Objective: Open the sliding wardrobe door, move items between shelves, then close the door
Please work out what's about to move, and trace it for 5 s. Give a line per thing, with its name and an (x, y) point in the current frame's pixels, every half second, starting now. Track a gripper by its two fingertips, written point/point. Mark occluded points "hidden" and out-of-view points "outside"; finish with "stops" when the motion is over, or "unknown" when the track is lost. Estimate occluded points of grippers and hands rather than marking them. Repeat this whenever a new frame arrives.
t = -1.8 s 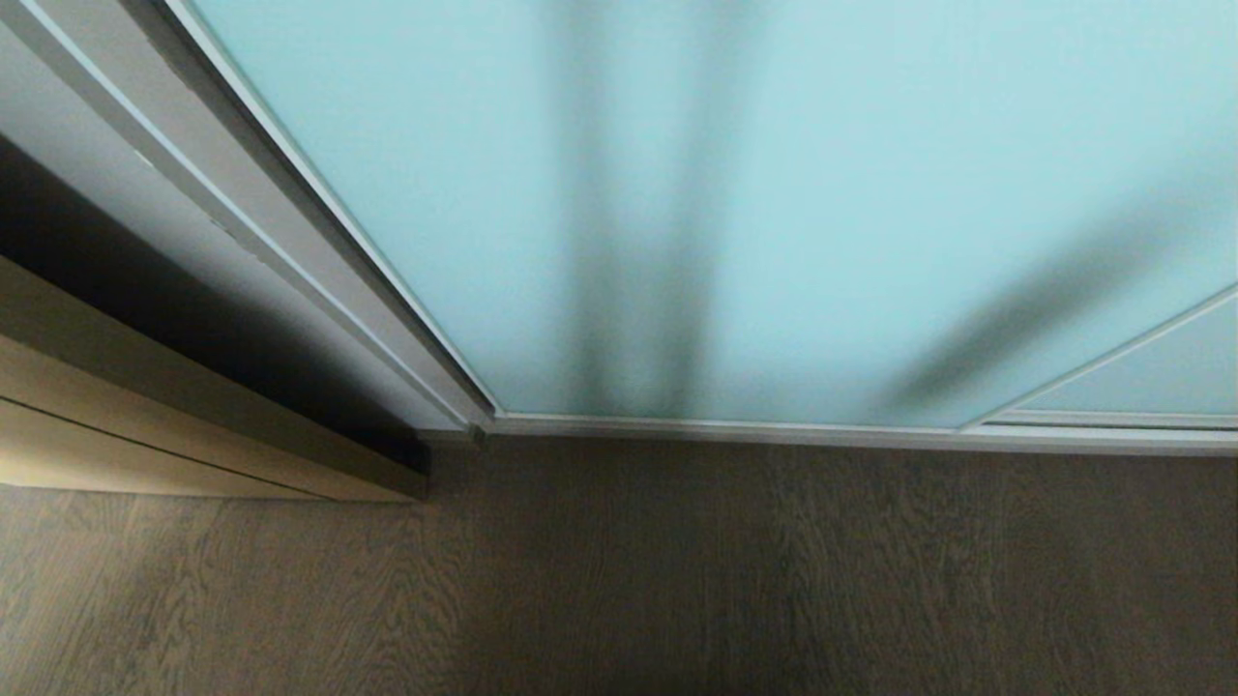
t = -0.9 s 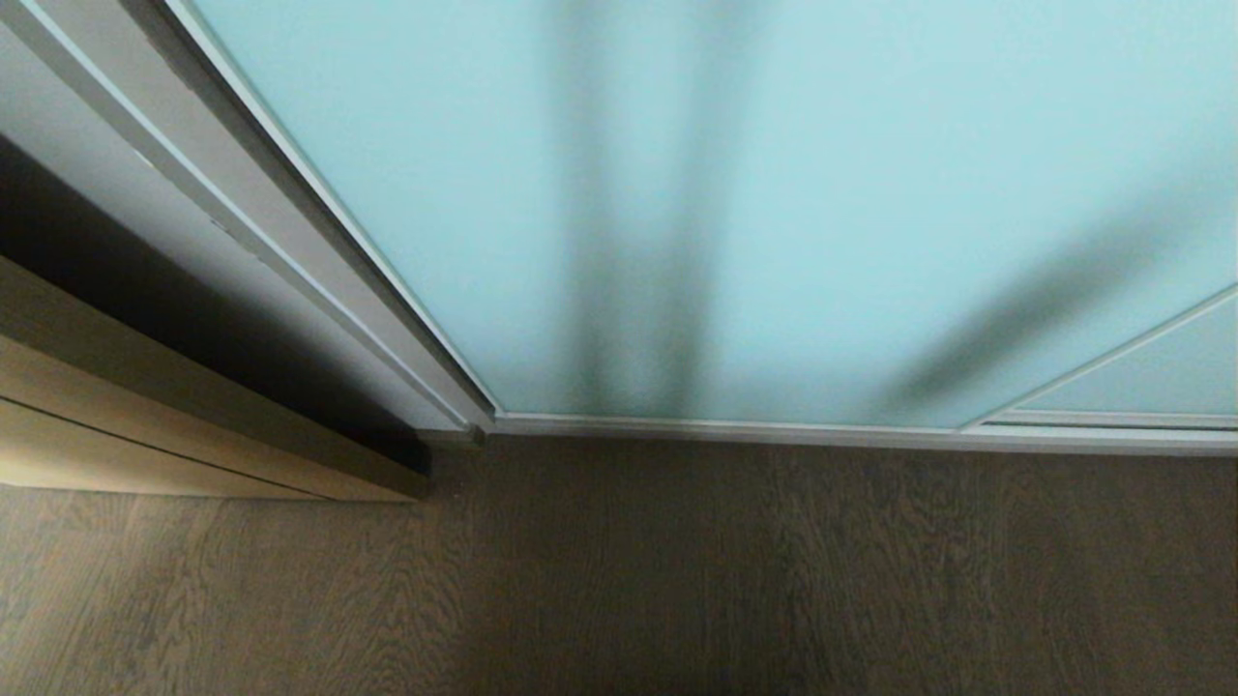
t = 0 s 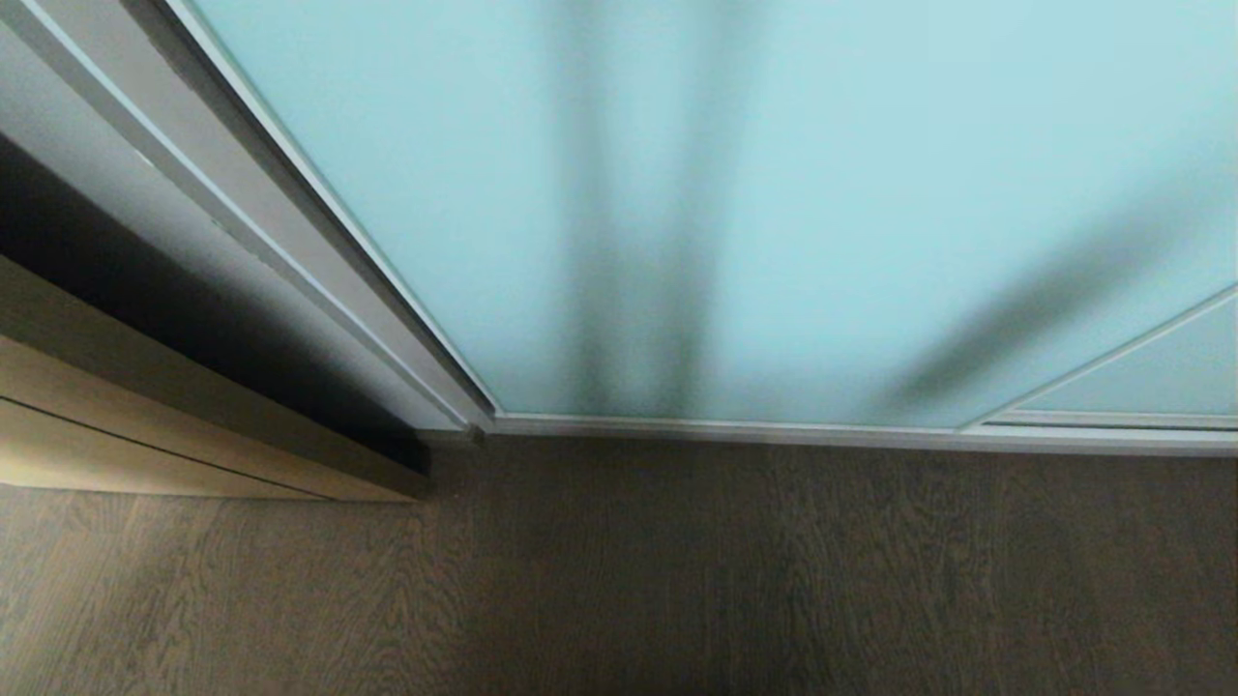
light blue sliding wardrobe door: (754, 186) (754, 186) (754, 186) (754, 186) (754, 186) (754, 186) (754, 186) (754, 186) (754, 186) (767, 187) (805, 193)
robot's left gripper: outside outside outside outside outside (84, 171)/(86, 171) (158, 150)/(161, 150) (202, 138)/(204, 138) (232, 136)/(234, 136) (285, 139)/(287, 139) (365, 151)/(367, 151)

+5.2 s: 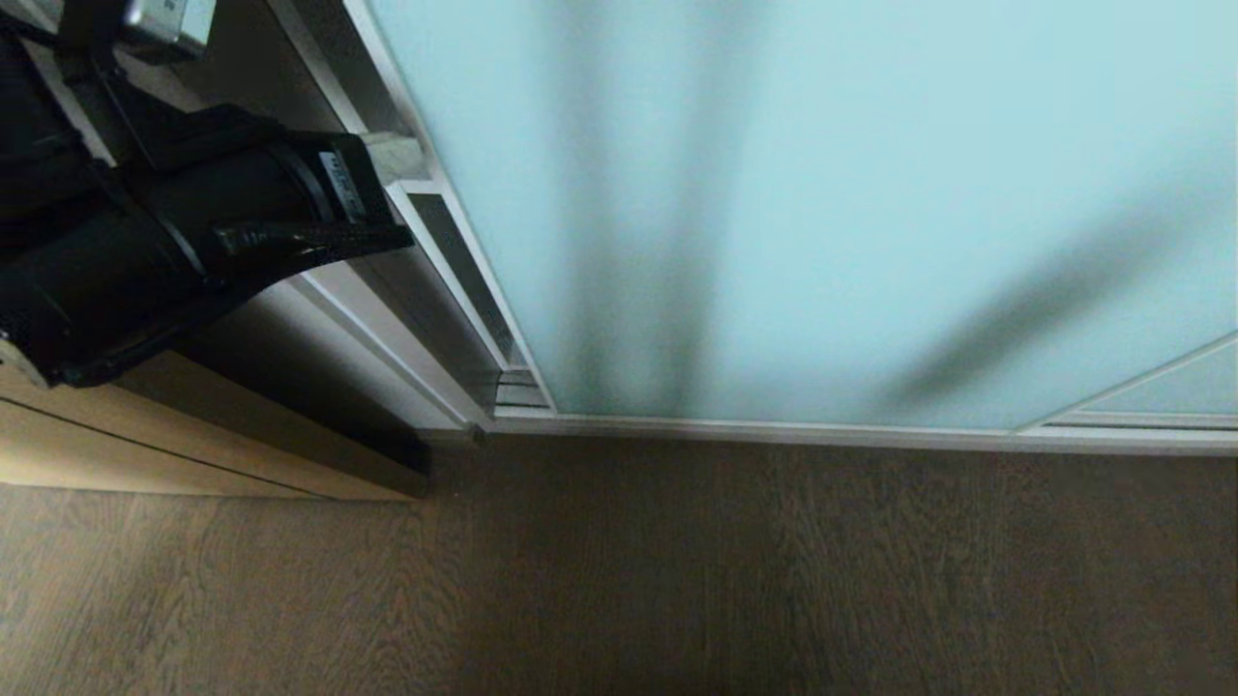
light blue sliding wardrobe door: (826, 197) (892, 207) (945, 214) (983, 222) (1011, 229) (1035, 239) (1065, 257) (1095, 294) (1117, 332) (1131, 353) (1144, 372)
robot's left gripper: (424, 159)/(426, 159) (565, 190)/(567, 190) (610, 154)/(612, 155) (652, 102)/(655, 102) (737, 116)/(740, 116) (814, 165)/(815, 165) (900, 232)/(902, 233) (810, 129)/(812, 129) (560, 120)/(562, 120) (122, 294)/(125, 294) outside

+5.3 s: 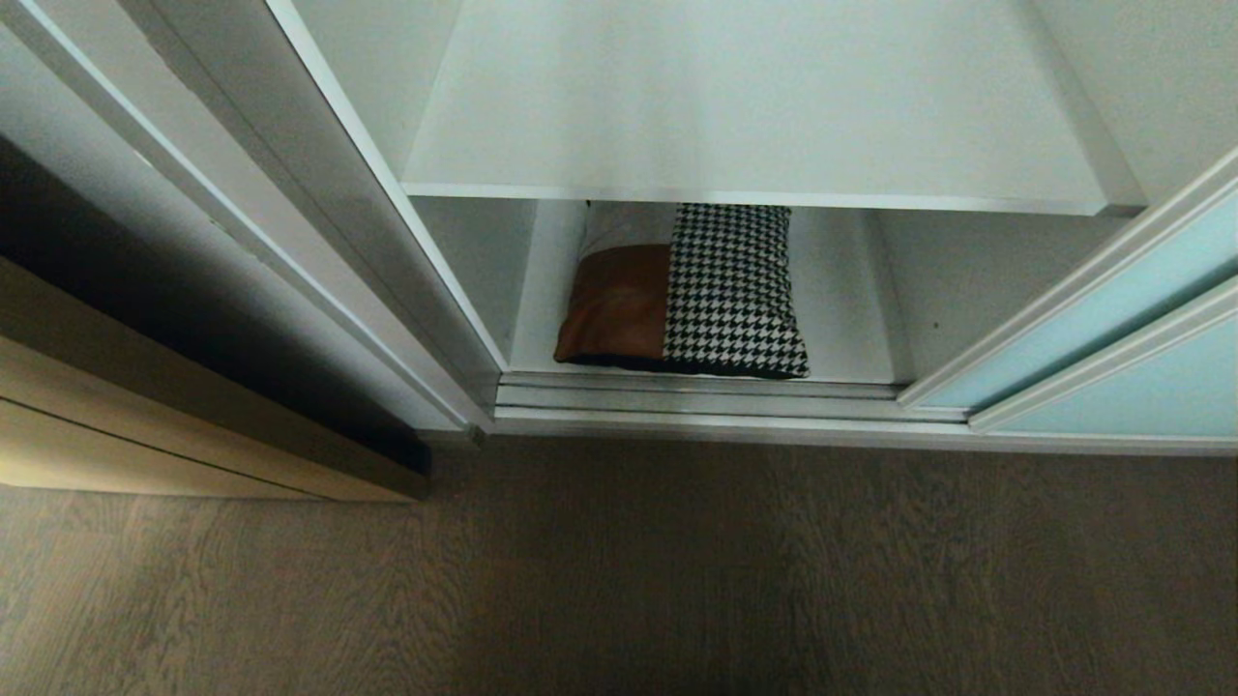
light blue sliding wardrobe door: (1151, 383) (1154, 385) (1156, 388) (1157, 389) (1157, 389) (1157, 389) (1159, 414) (1163, 455) (1164, 476) stops
brown and houndstooth cushion: (683, 280) (683, 280) (683, 280) (683, 280) (683, 280) (683, 280) (684, 300) (687, 332) (689, 348) stops

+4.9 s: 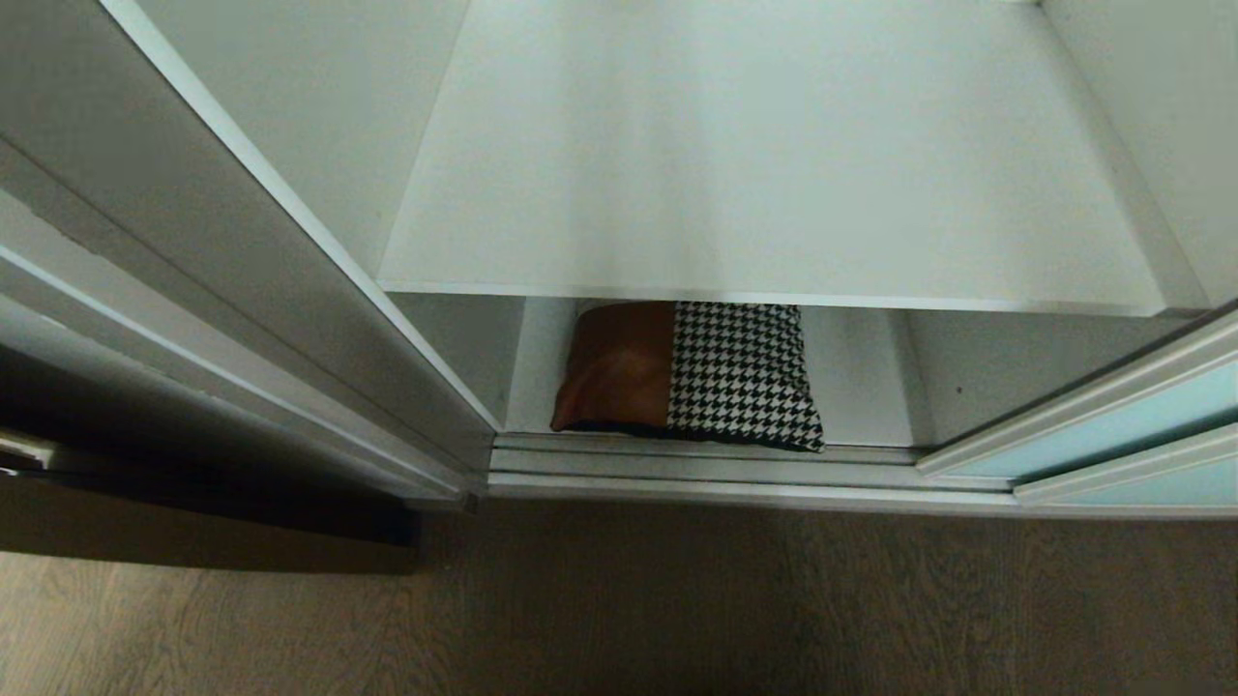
robot's right gripper: outside outside outside outside (1021, 566)/(1022, 566) (930, 516)/(931, 516) (891, 515)/(892, 515) (855, 498)/(856, 499) (822, 468)/(850, 470) (802, 443)/(845, 446) (772, 444)/(819, 446)

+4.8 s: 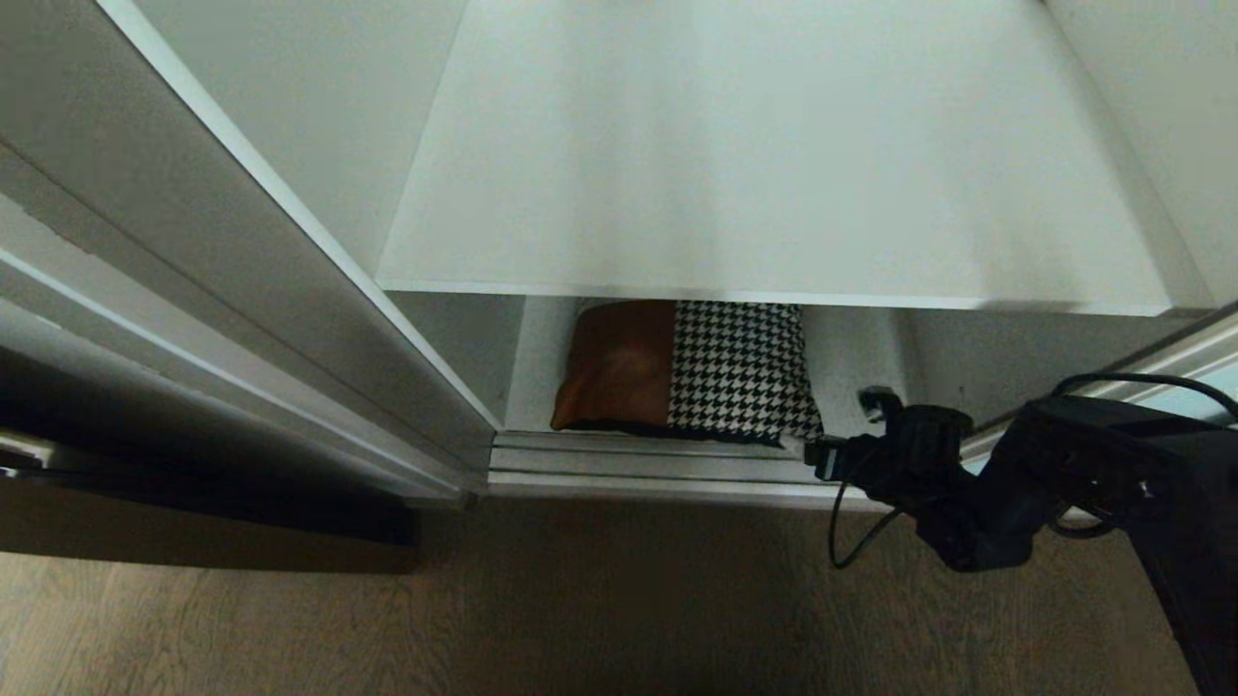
brown and houndstooth cushion: (689, 348) (689, 348) (689, 348) (689, 348) (685, 350) (696, 364) (710, 382) (721, 381) (727, 383) stops
robot's left gripper: outside outside outside outside outside outside outside outside outside outside (133, 680)/(135, 680)
robot's right gripper: (785, 443)/(830, 445) (760, 436)/(807, 436) (764, 431)/(815, 434) (773, 430)/(807, 432) (788, 435)/(791, 435) (798, 467)/(801, 468) (819, 486)/(822, 487) (840, 469)/(843, 470) (851, 470)/(854, 471) stops

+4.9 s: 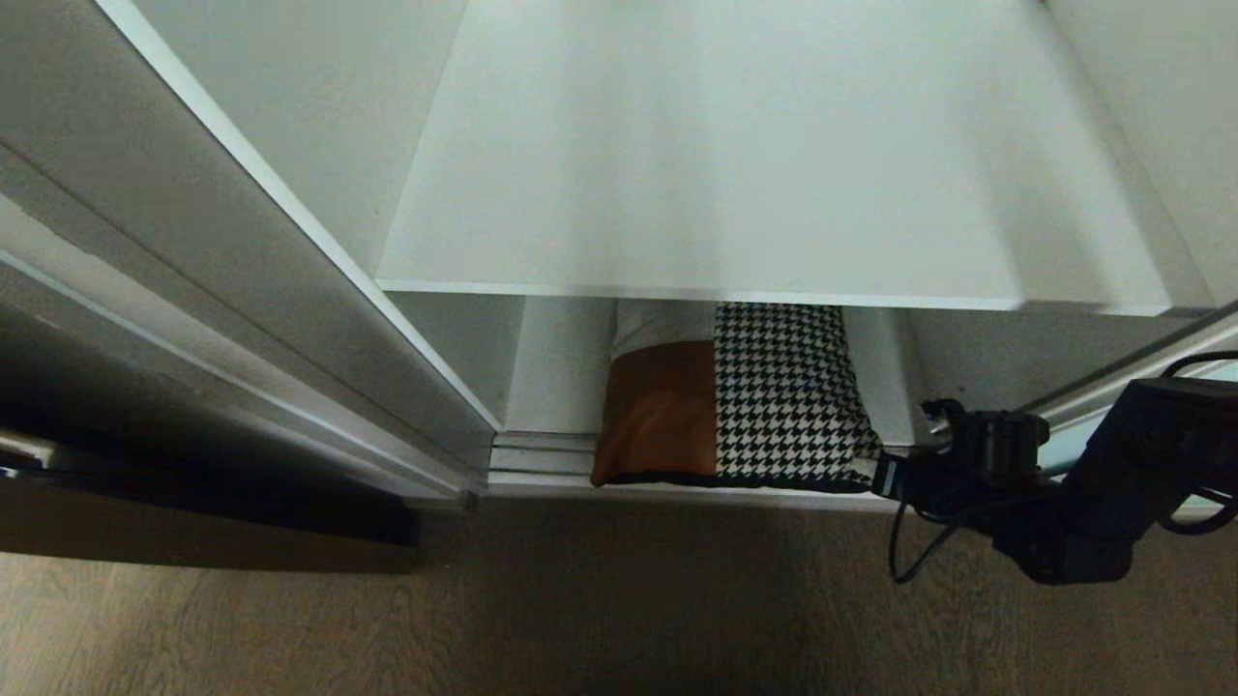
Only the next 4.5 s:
robot's left gripper: outside (336, 551)/(338, 551) (465, 547)/(466, 546) (540, 493)/(541, 493) (558, 520)/(559, 520) (558, 534)/(559, 534) (570, 517)/(585, 517) (568, 503)/(613, 504) (575, 491)/(628, 504) (589, 464)/(644, 485)

